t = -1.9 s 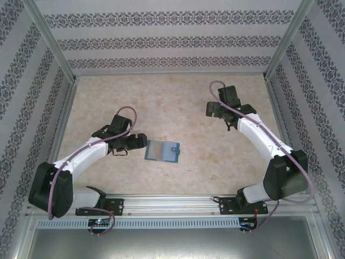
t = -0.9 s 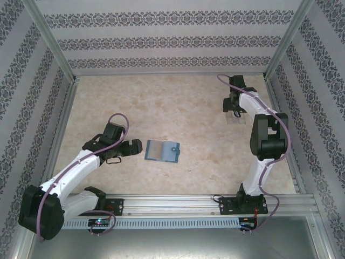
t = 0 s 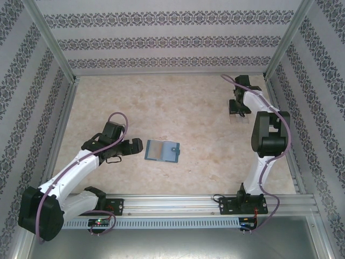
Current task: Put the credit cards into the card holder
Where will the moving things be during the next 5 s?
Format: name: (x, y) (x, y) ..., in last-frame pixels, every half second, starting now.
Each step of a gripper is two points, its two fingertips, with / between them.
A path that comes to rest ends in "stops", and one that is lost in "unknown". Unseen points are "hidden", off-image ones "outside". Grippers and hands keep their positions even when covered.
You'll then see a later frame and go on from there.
orange credit card: hidden hidden hidden hidden hidden hidden (207, 108) (172, 136) (165, 146) (165, 149) (161, 151)
robot's left gripper: (122, 149)/(140, 146) (122, 148)/(139, 145) (121, 149)/(139, 145) (121, 149)/(139, 145) (122, 149)/(139, 146) (122, 149)/(140, 146) (127, 149)/(144, 145) (134, 156)/(150, 153) (137, 156)/(150, 153) (139, 156)/(149, 154) (141, 156)/(149, 154)
robot's right gripper: (234, 112)/(244, 111) (235, 112)/(243, 111) (237, 111)/(244, 110) (237, 109)/(243, 109) (240, 108)/(240, 108) (240, 101)/(240, 101) (211, 106)/(211, 106) (176, 144)/(177, 144) (172, 146)/(172, 147) (169, 150)/(169, 150) (165, 155)/(165, 155)

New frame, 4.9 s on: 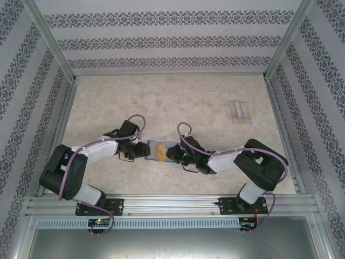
orange credit card: (161, 152) (160, 151) (158, 150) (155, 150) (153, 150) (154, 151) (153, 151) (153, 151) (151, 151) (150, 151) (147, 151)
robot's left gripper: (141, 156)/(149, 154) (142, 156)/(149, 154) (142, 156)/(149, 154) (143, 156)/(149, 155) (145, 156)/(150, 155) (143, 153)/(150, 151) (140, 149)/(146, 147) (140, 150)/(143, 149) stops
robot's right gripper: (166, 153)/(167, 153) (165, 154)/(166, 155) (164, 152)/(165, 153) (158, 151)/(158, 152) (158, 151)/(161, 153) (156, 148)/(163, 149) (156, 148)/(164, 149) (155, 148)/(161, 148) (153, 149)/(158, 149) (152, 149)/(156, 149) (150, 149)/(154, 149)

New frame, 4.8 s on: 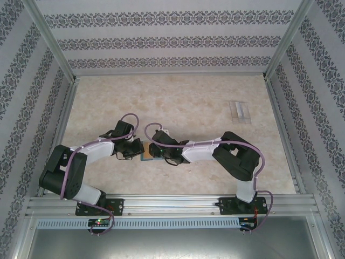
robot's left gripper: (143, 152)/(144, 151) (135, 151)/(139, 149) (136, 150)/(136, 150) (136, 151)/(136, 151) stops
robot's right gripper: (151, 149)/(155, 149) (146, 149)/(150, 149) (144, 149)/(150, 150) (146, 149)/(153, 149) (147, 148)/(155, 148) (146, 148)/(154, 149) (143, 150)/(151, 150) (144, 148)/(152, 148) (145, 149)/(154, 149) (144, 150)/(153, 149) (148, 149)/(158, 148)

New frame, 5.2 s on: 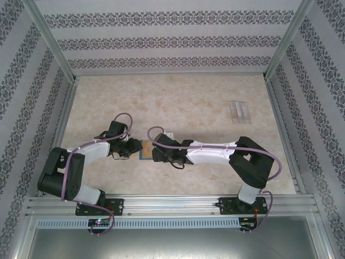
robot's left gripper: (137, 151)/(141, 148) (131, 152)/(145, 146) (132, 152)/(146, 146) (132, 152)/(145, 146) (129, 148)/(141, 142) (123, 143)/(136, 136) (131, 148)/(143, 144) (128, 148)/(141, 144) (126, 148)/(141, 144) stops
robot's right gripper: (156, 155)/(167, 154) (162, 153)/(173, 154) (158, 154)/(167, 154) (152, 150)/(160, 150) (146, 148)/(152, 148) (135, 148)/(140, 148) (169, 113)/(176, 112) (221, 94)/(242, 97) (234, 101)/(254, 103) (237, 110)/(255, 110) (241, 111)/(258, 111)

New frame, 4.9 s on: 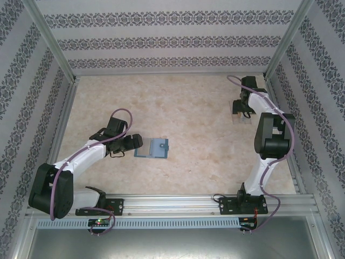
clear plastic card stand: (240, 112) (245, 113) (249, 114) (253, 114) stops
orange credit card: (239, 110) hidden hidden hidden hidden (170, 138) (161, 141) (154, 145) stops
robot's left gripper: (125, 146)/(140, 143) (125, 147)/(140, 144) (125, 147)/(140, 144) (125, 148)/(140, 144) (125, 145)/(142, 141) (132, 151)/(148, 146) (142, 153)/(148, 150) (137, 149)/(146, 144) (141, 150)/(145, 148) stops
robot's right gripper: (240, 111)/(257, 111) (244, 111)/(259, 111) (248, 110)/(256, 110) (252, 109)/(252, 109) (235, 106)/(235, 106) (176, 137)/(176, 137) (163, 143)/(164, 143) (157, 146)/(157, 146) (156, 146)/(156, 146) (156, 145)/(156, 145) (154, 148)/(155, 148)

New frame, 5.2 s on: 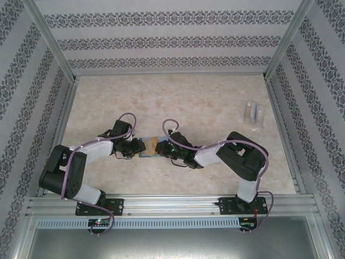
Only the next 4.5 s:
robot's right gripper: (156, 147)/(157, 148) (153, 145)/(153, 146) (152, 147)/(154, 148) (152, 147)/(156, 148) (151, 145)/(158, 145) (151, 145)/(159, 144) (149, 145)/(155, 145) (149, 146)/(154, 145) (151, 141)/(158, 139) (161, 140)/(171, 137)

